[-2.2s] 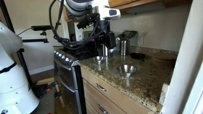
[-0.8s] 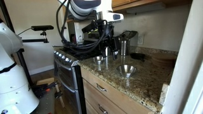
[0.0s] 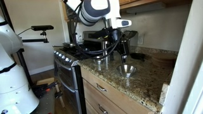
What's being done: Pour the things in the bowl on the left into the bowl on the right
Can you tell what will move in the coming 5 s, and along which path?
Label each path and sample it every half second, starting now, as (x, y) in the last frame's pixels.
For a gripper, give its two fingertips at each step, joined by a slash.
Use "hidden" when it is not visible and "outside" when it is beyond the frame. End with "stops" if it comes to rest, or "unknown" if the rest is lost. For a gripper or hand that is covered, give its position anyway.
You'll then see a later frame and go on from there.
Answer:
gripper: (124, 62)/(113, 61) (130, 64)/(118, 62) (132, 66)/(121, 64) (131, 61)/(120, 60) (124, 55)/(112, 54) (117, 54)/(107, 53) (111, 52)/(102, 51) (109, 51)/(100, 50) (109, 51)/(100, 50) (108, 53)/(100, 51) (106, 53)/(97, 51)

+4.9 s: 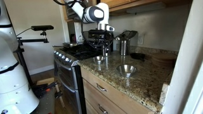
gripper: (107, 53)/(98, 52) (103, 53)/(95, 51) (102, 56)/(94, 54) (101, 56)/(93, 54) (100, 57)/(93, 55) (100, 58)/(93, 56) (100, 58)/(92, 55) (100, 58)/(92, 56) (99, 58)/(92, 55) (97, 59)/(91, 56) (96, 60)/(92, 58)

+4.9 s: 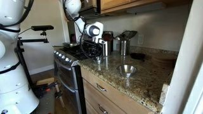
gripper: (96, 60)/(91, 58) (95, 60)/(92, 59) (95, 57)/(94, 57) (94, 56)/(94, 56) (94, 56)/(93, 56) (94, 60)/(92, 59) (96, 61)/(91, 59) (97, 60)/(91, 58) (95, 60)/(92, 58) (95, 58)/(94, 57) (95, 57)/(94, 57)

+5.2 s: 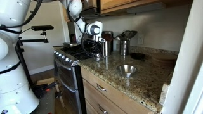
gripper: (95, 57)/(94, 57) (95, 58)/(95, 58) (95, 59)/(94, 58) (94, 57)/(93, 57) (93, 56)/(93, 56) (93, 56)/(92, 56) (94, 56)/(91, 55) (96, 57)/(91, 55) (97, 58)/(91, 56) (97, 58)/(92, 57) (96, 60)/(93, 59)

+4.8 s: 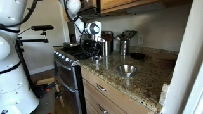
steel bowl with chickpeas: (97, 60) (98, 60) (99, 59) (99, 59) (99, 59) (99, 59) (100, 59) (102, 59) (105, 58) (109, 57) (113, 56)
gripper: (96, 59)/(92, 58) (95, 60)/(93, 60) (95, 58)/(95, 58) (95, 59)/(95, 58) (96, 59)/(95, 58) (96, 58)/(95, 57) (95, 57)/(95, 57) (97, 58)/(97, 58) (101, 57)/(100, 57) (104, 55)/(104, 55) (107, 56)/(107, 56)

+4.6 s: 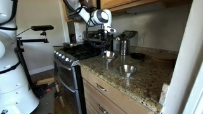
steel bowl with chickpeas: (109, 57) (114, 56) (119, 55) (118, 54) (116, 53) (116, 55) (118, 55) (120, 55) stops
gripper: (105, 55)/(104, 55) (108, 56)/(107, 56) (112, 54)/(111, 54) (113, 53)/(112, 52) (111, 52)/(110, 52) (110, 53)/(110, 53) (112, 54)/(112, 54) (114, 53)/(113, 53) stops

